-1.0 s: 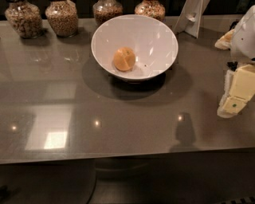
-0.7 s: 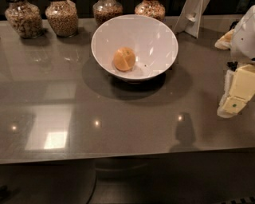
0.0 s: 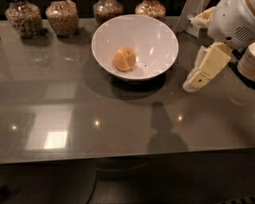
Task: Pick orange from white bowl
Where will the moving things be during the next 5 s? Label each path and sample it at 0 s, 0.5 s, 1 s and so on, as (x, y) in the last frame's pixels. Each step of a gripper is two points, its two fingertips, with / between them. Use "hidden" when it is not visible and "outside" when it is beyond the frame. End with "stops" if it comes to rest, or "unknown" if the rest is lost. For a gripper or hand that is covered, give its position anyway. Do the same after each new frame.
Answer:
robot gripper: (188, 88)/(192, 21) (168, 74)/(178, 13) (165, 73)/(178, 16) (144, 61)/(167, 14) (130, 53)/(152, 15) (121, 53)/(138, 23) (116, 57)/(125, 37) (115, 63)/(124, 40) (116, 67)/(124, 43) (117, 69)/(125, 46) (118, 70)/(125, 48)

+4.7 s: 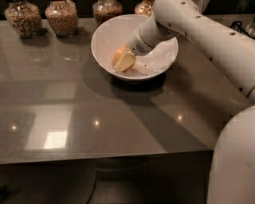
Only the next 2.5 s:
orange: (124, 59) (124, 59) (124, 58) (126, 56) (131, 51) (136, 47)
robot gripper: (117, 70)/(125, 47) (118, 70)/(125, 49) (119, 71)/(125, 51) (121, 68)/(128, 47) (125, 63)/(135, 41) (129, 59)/(140, 38)

